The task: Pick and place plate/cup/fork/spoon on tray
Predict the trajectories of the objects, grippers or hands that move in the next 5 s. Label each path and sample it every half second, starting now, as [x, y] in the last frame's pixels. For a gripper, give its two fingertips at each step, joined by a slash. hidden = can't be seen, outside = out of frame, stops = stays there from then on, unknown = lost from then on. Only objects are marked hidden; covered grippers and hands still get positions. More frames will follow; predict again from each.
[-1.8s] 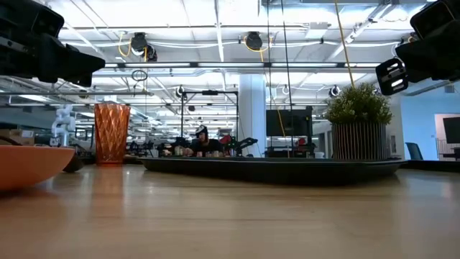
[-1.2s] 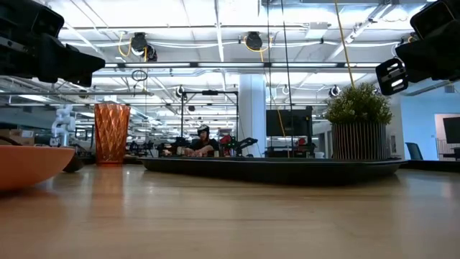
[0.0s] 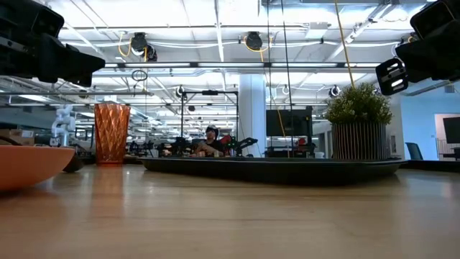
black rectangular tray: [273, 170] [273, 170] [273, 170] [273, 170] [273, 170] [273, 170] [273, 170] [273, 170] [271, 168] [257, 153] [247, 143]
robot's left gripper: [103, 63]/[101, 62] [103, 18]/[101, 17] outside [117, 60]/[118, 59] [148, 53]/[148, 52] [191, 95]/[190, 96] [164, 143]/[161, 144] [192, 134]/[172, 147] [187, 163]/[169, 174] [196, 153]/[193, 155] [202, 131]/[200, 132]
robot's right gripper: [399, 60]/[399, 60] [399, 59]/[399, 59] [395, 6]/[395, 6] outside [366, 16]/[366, 16] [367, 14]/[367, 14] [364, 46]/[364, 46] [376, 48]/[376, 48] [375, 54]/[375, 54] [370, 59]/[370, 59] [371, 59]/[371, 59]

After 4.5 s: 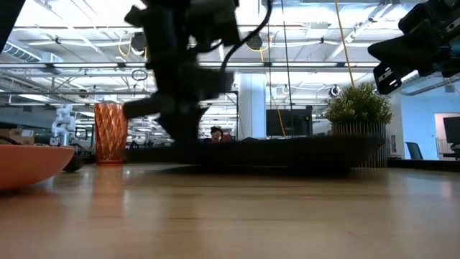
black rectangular tray: [257, 153] [247, 143] [236, 133] [236, 140] [236, 160] [236, 165] [231, 170] stops
orange plate: [29, 168] [29, 168] [29, 168] [29, 168] [27, 167] [27, 167] [20, 165] [18, 164] stops
robot's left gripper: [196, 153]/[193, 155] [202, 131]/[200, 132] [206, 125]/[205, 125] [209, 133]/[209, 133] [206, 145]/[205, 145] [206, 145]/[204, 145] [114, 150]/[102, 143] [135, 118]/[127, 112] [136, 158]/[123, 158] [151, 172]/[144, 170] [159, 170]/[158, 165]

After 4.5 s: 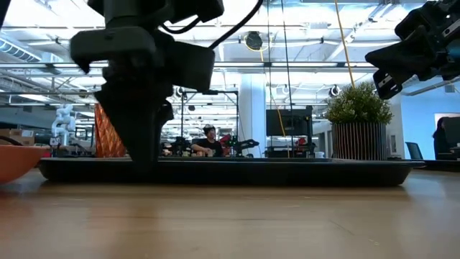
robot's left gripper: [151, 172]/[144, 170] [159, 170]/[158, 165] [166, 170]/[170, 165] [175, 167]/[175, 164] [185, 162]/[183, 160] [170, 111]/[167, 109] [85, 63]/[82, 60] [61, 51]/[37, 5] outside outside outside
robot's right gripper: [368, 66]/[368, 66] [368, 66]/[368, 66] [368, 66]/[368, 66] [369, 67]/[369, 67] [369, 68]/[369, 68] [369, 69]/[369, 69] [376, 52]/[376, 52] [377, 58]/[377, 58] [382, 80]/[382, 80] [368, 83]/[368, 83] [364, 75]/[364, 75]

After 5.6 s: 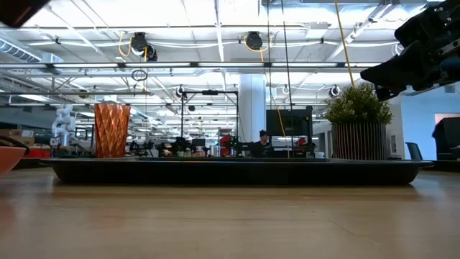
orange plate: [9, 160] [4, 156] [7, 115] [46, 109] [86, 115] [144, 99] [174, 127] [198, 151] [197, 156] stops
robot's left gripper: outside outside outside outside [106, 84]/[107, 84] [179, 73]/[179, 73] [209, 131]/[211, 130] [264, 117]/[273, 110] [385, 29]/[405, 9] outside outside
robot's right gripper: [365, 82]/[365, 82] [364, 82]/[364, 82] [364, 81]/[364, 81] [364, 82]/[364, 82] [364, 82]/[364, 82] [365, 86]/[365, 86] [365, 87]/[365, 87] [353, 88]/[353, 88] [354, 88]/[353, 90] [360, 97]/[358, 100] [356, 103]/[354, 106]

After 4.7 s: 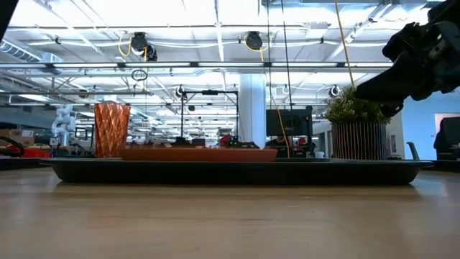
orange plate: [197, 158] [197, 158] [196, 158] [196, 158] [196, 158] [197, 158] [219, 157] [231, 146] [227, 150] [226, 158] [226, 158]
robot's right gripper: [361, 98]/[359, 101] [338, 92]/[336, 96] [293, 102]/[289, 103] [293, 128]/[281, 126] [280, 134]/[268, 131] [275, 144]/[266, 141] [273, 151]/[272, 151] [275, 127]/[275, 127] [277, 120]/[274, 119] [272, 117]/[263, 113] [282, 98]/[272, 101]

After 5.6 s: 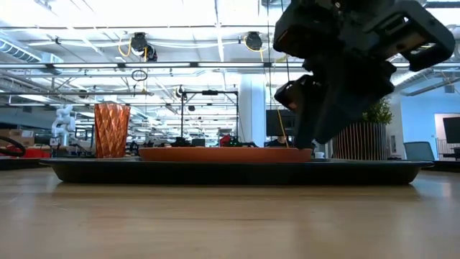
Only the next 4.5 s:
robot's left gripper: outside outside outside outside outside outside [155, 24]/[166, 20] [122, 69]/[132, 69] [110, 79]/[117, 81] [113, 95]/[119, 98]
robot's right gripper: [316, 126]/[300, 132] [301, 125]/[288, 131] [301, 119]/[287, 126] [295, 132]/[283, 137] [292, 129]/[281, 134] [270, 35]/[265, 45] [262, 37]/[262, 42] [296, 58]/[293, 60] [296, 57]/[294, 56] [295, 53]/[294, 53]

